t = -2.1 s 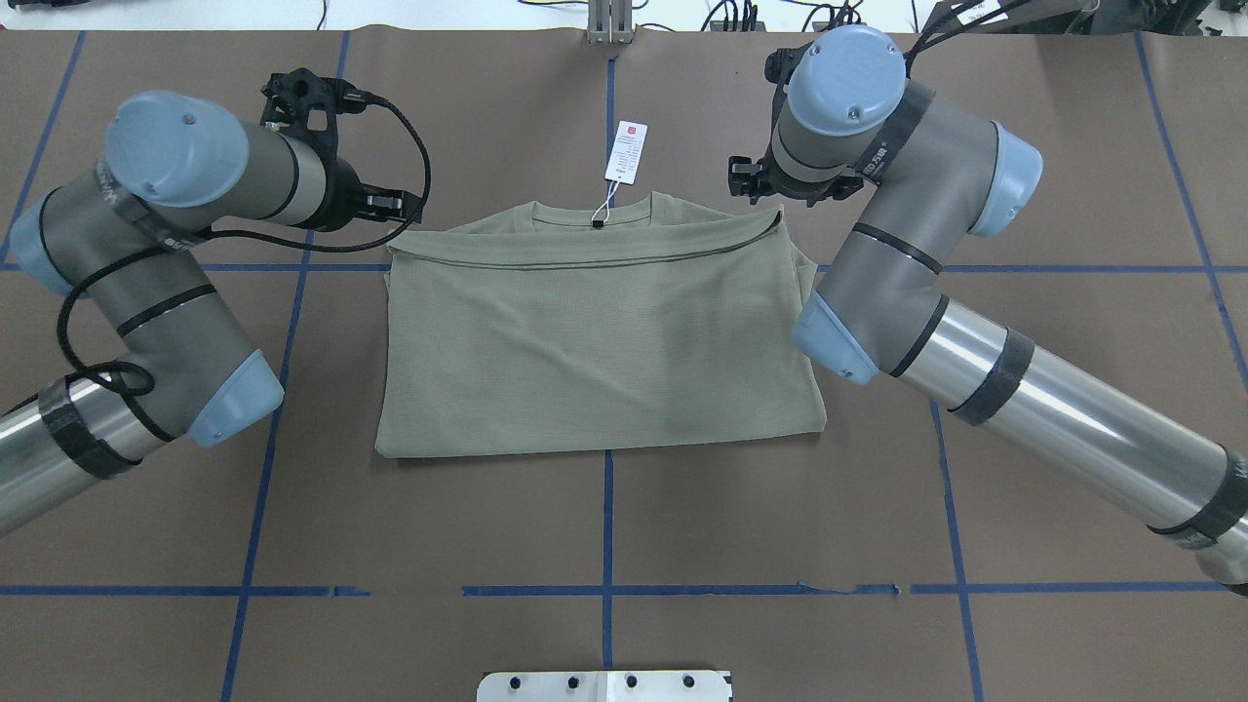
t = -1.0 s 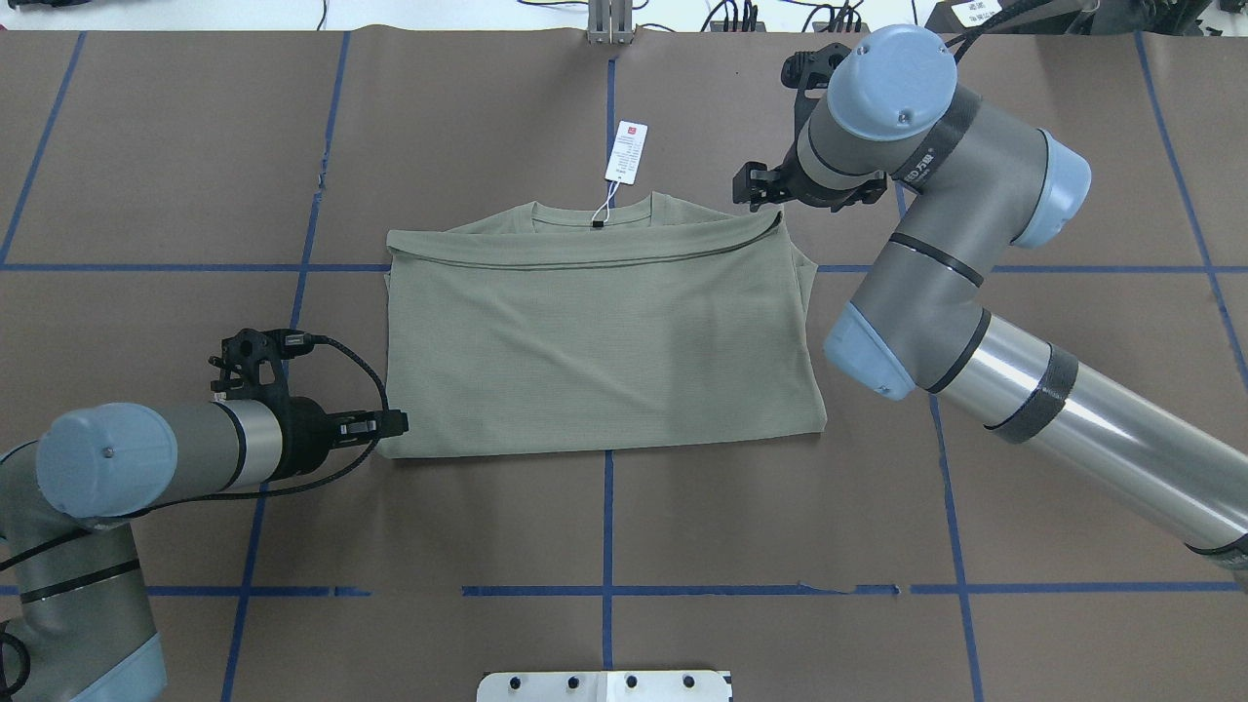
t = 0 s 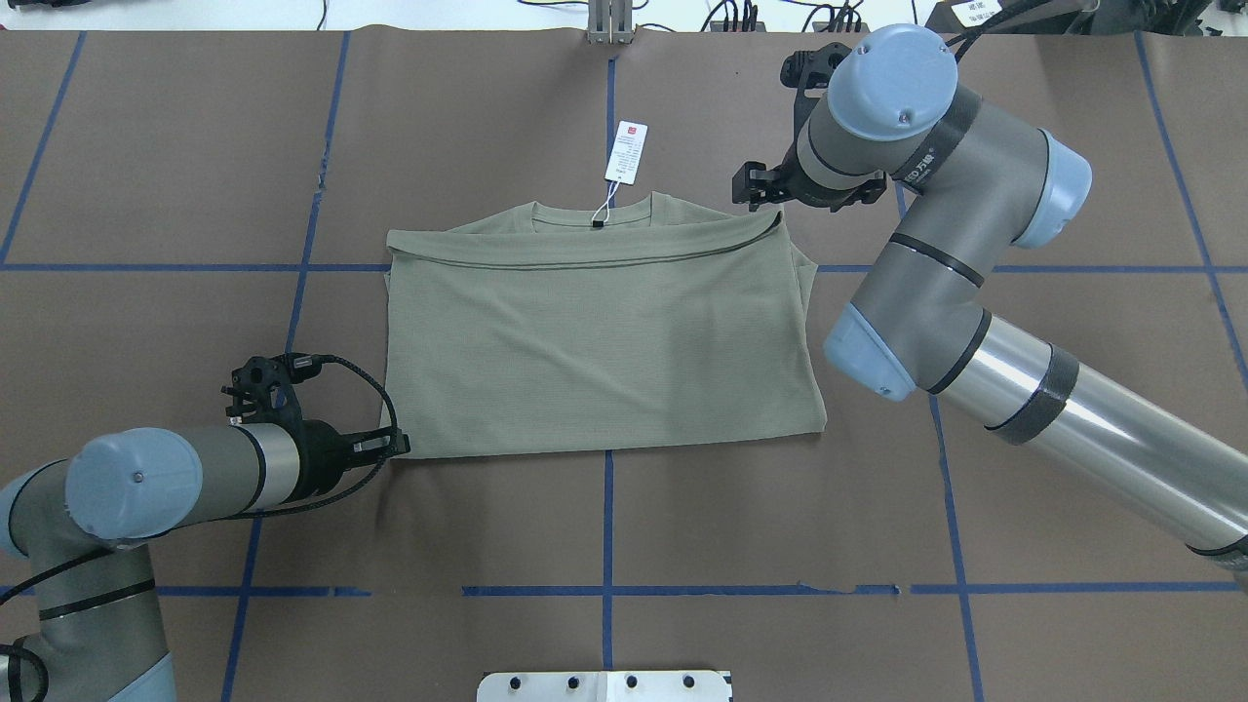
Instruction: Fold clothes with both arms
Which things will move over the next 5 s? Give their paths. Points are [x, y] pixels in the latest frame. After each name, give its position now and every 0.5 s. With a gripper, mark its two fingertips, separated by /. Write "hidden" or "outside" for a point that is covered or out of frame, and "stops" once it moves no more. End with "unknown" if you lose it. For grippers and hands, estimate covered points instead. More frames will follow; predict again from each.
olive green T-shirt: [601, 330] [601, 328] [545, 301] [481, 271] [423, 244] stops
robot's left gripper: [384, 448]/[411, 441] [392, 442]/[394, 441] [298, 322]/[300, 322] [261, 149]/[263, 149] [262, 76]/[265, 77] [243, 93]/[296, 104] [226, 105]/[291, 119] stops
robot's right gripper: [753, 204]/[827, 205] [753, 205]/[826, 205] [753, 205]/[826, 205] [751, 204]/[825, 205] [744, 208]/[818, 208] [649, 197]/[721, 211] [539, 204]/[602, 224] [544, 241]/[584, 253] [552, 245]/[585, 254] [563, 248]/[565, 248] [553, 240]/[554, 240]

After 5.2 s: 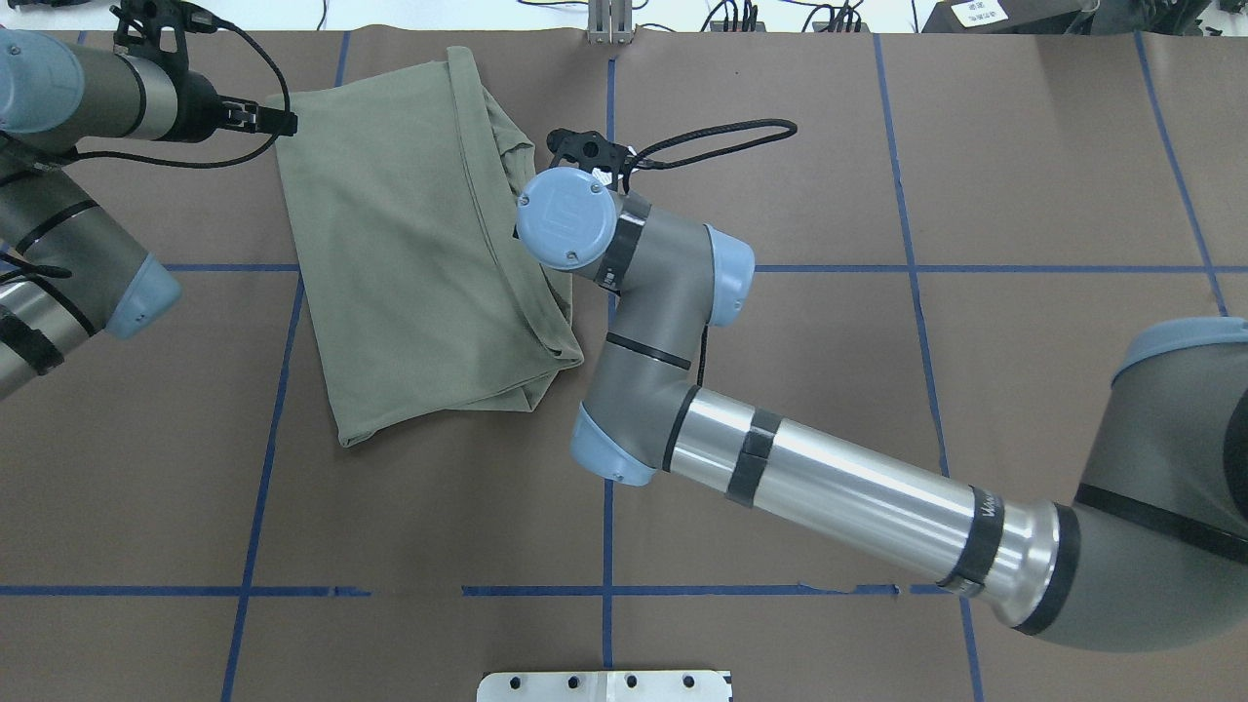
olive green T-shirt: [425, 246] [528, 296] [567, 316] [598, 332] [608, 337] stops
robot's right gripper: [573, 249]/[574, 249] [675, 322]/[677, 322] [758, 375]/[761, 376] [740, 384]/[782, 390] [675, 397]/[749, 389] [655, 405]/[724, 384] [670, 407]/[729, 388] [680, 405]/[727, 390] [683, 402]/[718, 390] stops

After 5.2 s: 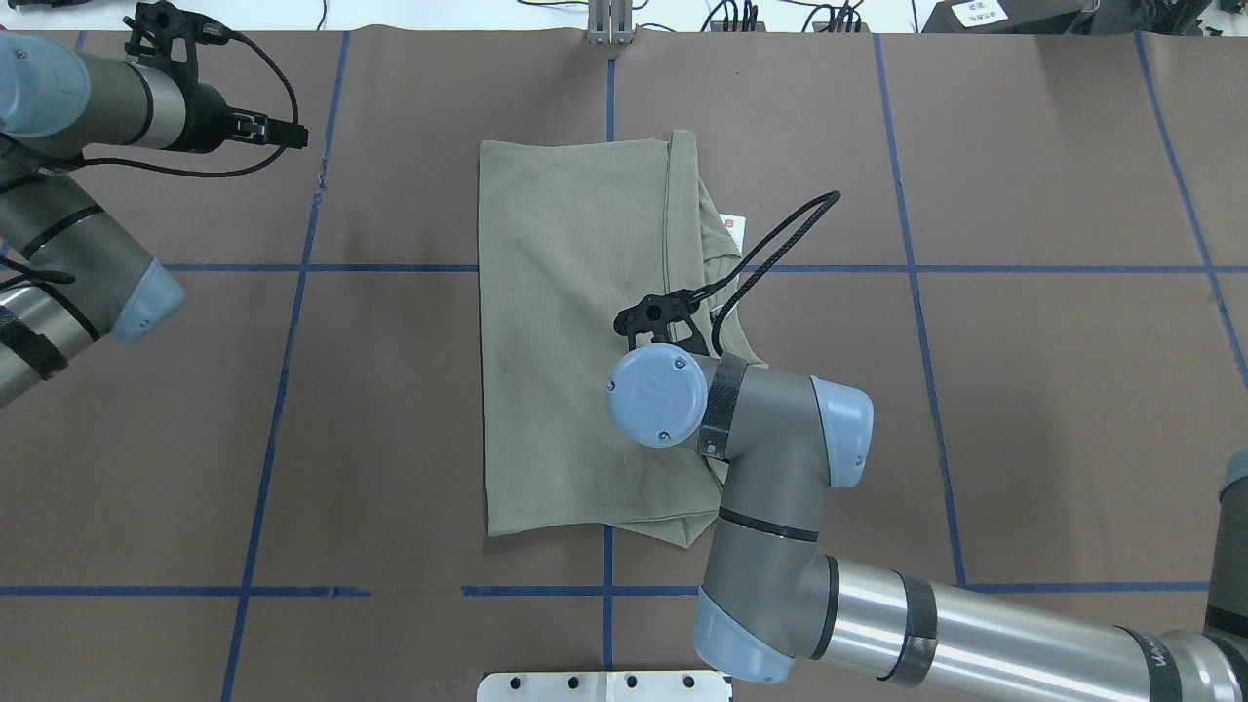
robot's left gripper: [243, 124]/[306, 138] [243, 124]/[305, 138] [243, 124]/[306, 138] [244, 125]/[307, 139] [248, 129]/[310, 143] [250, 129]/[312, 143] [253, 128]/[316, 141] [268, 146]/[329, 155] [288, 163]/[347, 172] stops
robot's right gripper: [690, 399]/[712, 391] [693, 395]/[710, 389] [699, 391]/[703, 390] [712, 390]/[713, 390] [761, 392]/[764, 391] [741, 395]/[791, 379] [696, 352]/[769, 333] [658, 282]/[726, 264] [682, 275]/[747, 251] [702, 282]/[766, 257] [740, 271]/[802, 243]

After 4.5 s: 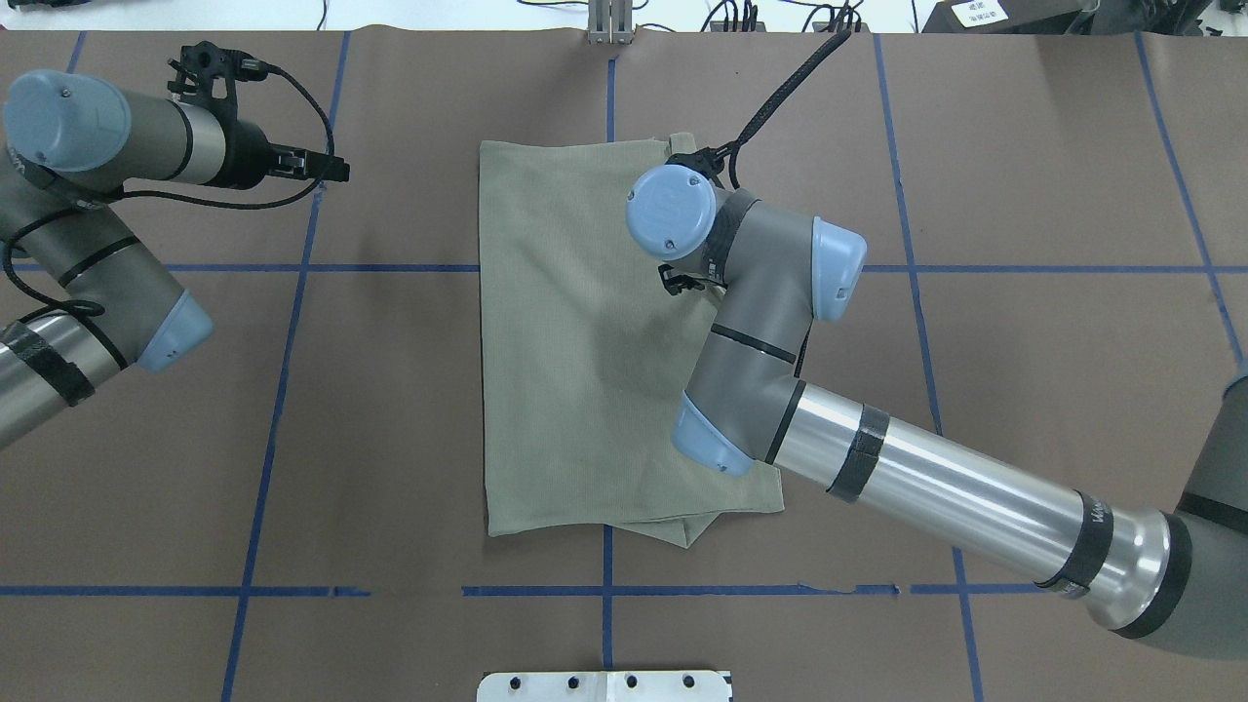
robot's left gripper: [288, 164]/[347, 173] [285, 166]/[345, 175] [288, 164]/[348, 173] [310, 210]/[368, 211] [327, 341]/[385, 332] [393, 466]/[445, 436] [470, 516]/[511, 480] [485, 524]/[526, 489] [485, 530]/[527, 495] [490, 531]/[529, 500] [493, 531]/[525, 505]
robot's right gripper: [701, 282]/[764, 257] [737, 273]/[799, 245] [772, 250]/[836, 222] [739, 280]/[814, 266] [707, 352]/[780, 363] [702, 398]/[769, 427] [706, 403]/[770, 432] [701, 408]/[766, 437] [700, 411]/[765, 439] [698, 413]/[763, 441] [693, 421]/[759, 448]

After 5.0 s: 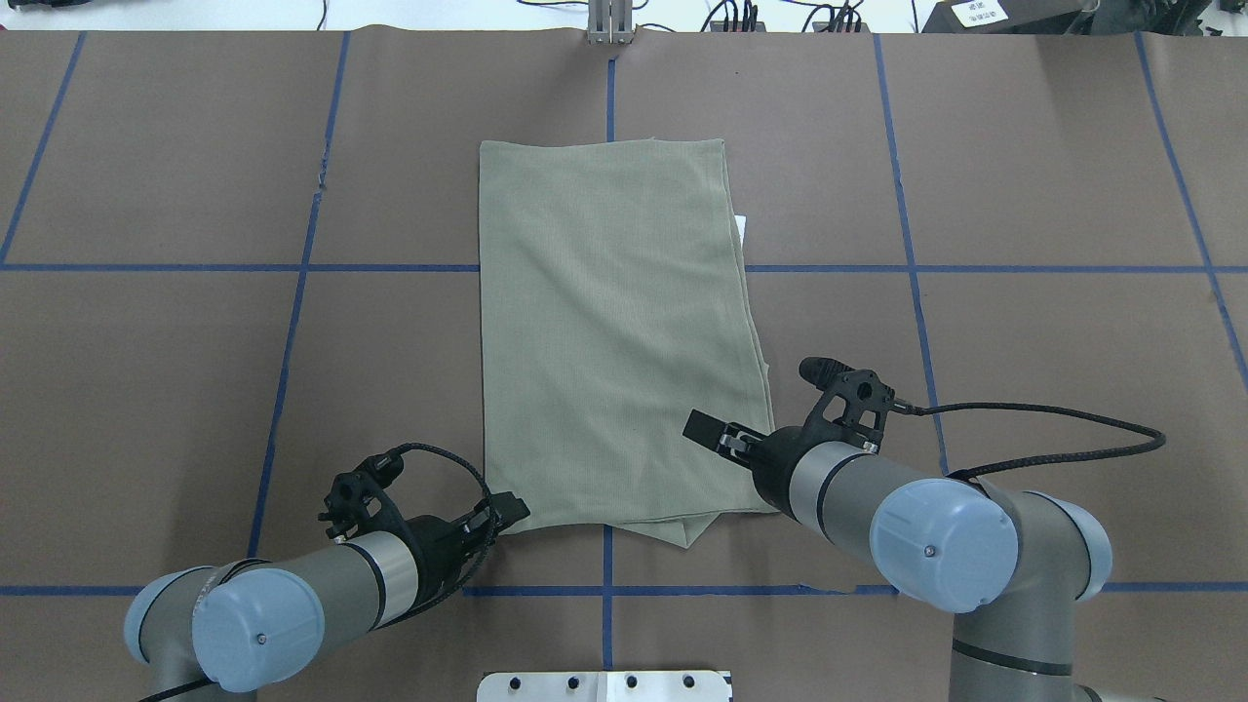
olive green T-shirt: [620, 337] [620, 337] [620, 337] [620, 337] [620, 337] [620, 337] [620, 337] [620, 337] [618, 336] [617, 342] [618, 403]
robot's left gripper: [493, 531]/[525, 506] [497, 532]/[525, 510] [514, 517]/[515, 516] [514, 510]/[516, 509] [514, 511]/[516, 509] [514, 511]/[516, 510] [515, 512]/[516, 510] [514, 511]/[516, 510] [515, 511]/[516, 509] [511, 506]/[513, 505] [481, 532]/[484, 531]
robot's right gripper: [693, 421]/[758, 449] [691, 426]/[756, 453] [685, 438]/[750, 468] [690, 475]/[751, 511] [665, 478]/[725, 515] [662, 471]/[722, 508] [665, 470]/[722, 505] [660, 469]/[713, 502] [669, 473]/[686, 484] [676, 474]/[679, 476] [694, 525]/[699, 528]

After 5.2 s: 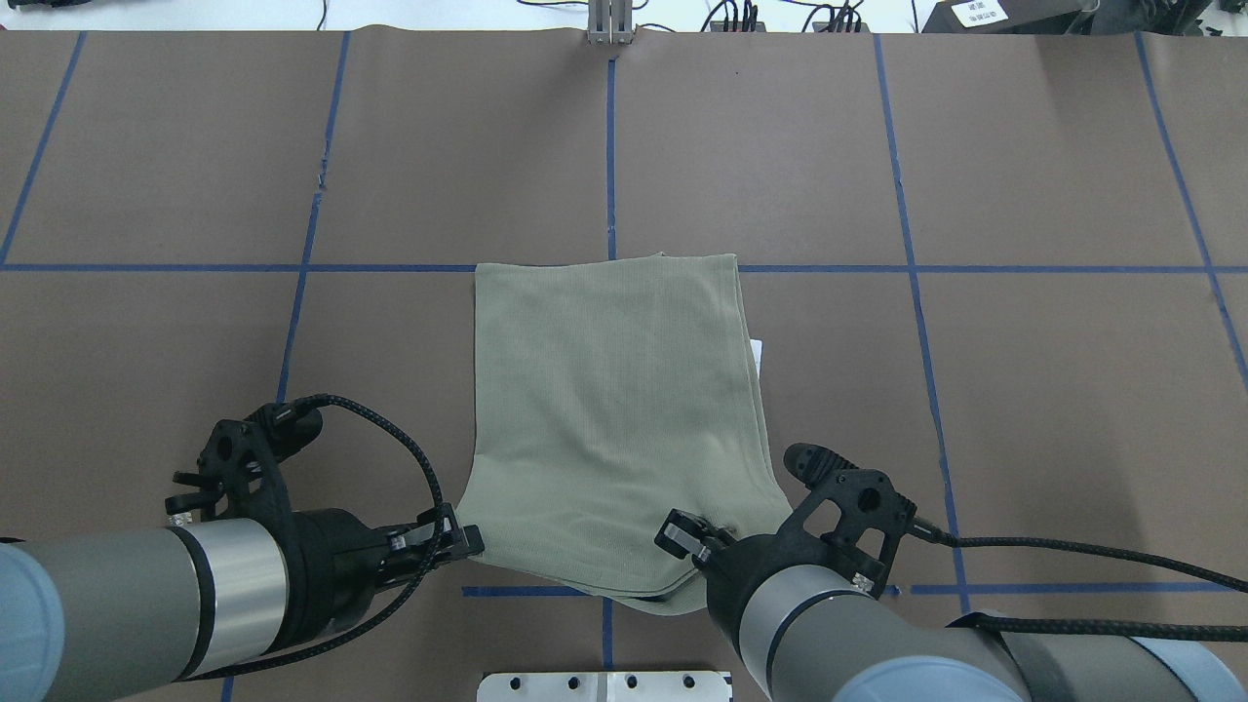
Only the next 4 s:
olive green T-shirt: [618, 429] [614, 390] [610, 380] [609, 369] [611, 359] stops
robot's left gripper: [476, 535]/[479, 534] [503, 452]/[505, 451] [498, 354]/[500, 353] [501, 304]/[503, 303] [500, 292]/[502, 291] [484, 282]/[521, 274] [457, 275]/[526, 265] stops
robot's right gripper: [695, 526]/[700, 529] [674, 441]/[678, 444] [664, 366]/[668, 368] [653, 319]/[657, 321] [663, 296]/[667, 298] [638, 274]/[680, 293] [601, 299]/[671, 321] [627, 314]/[694, 325] [714, 229]/[780, 233]

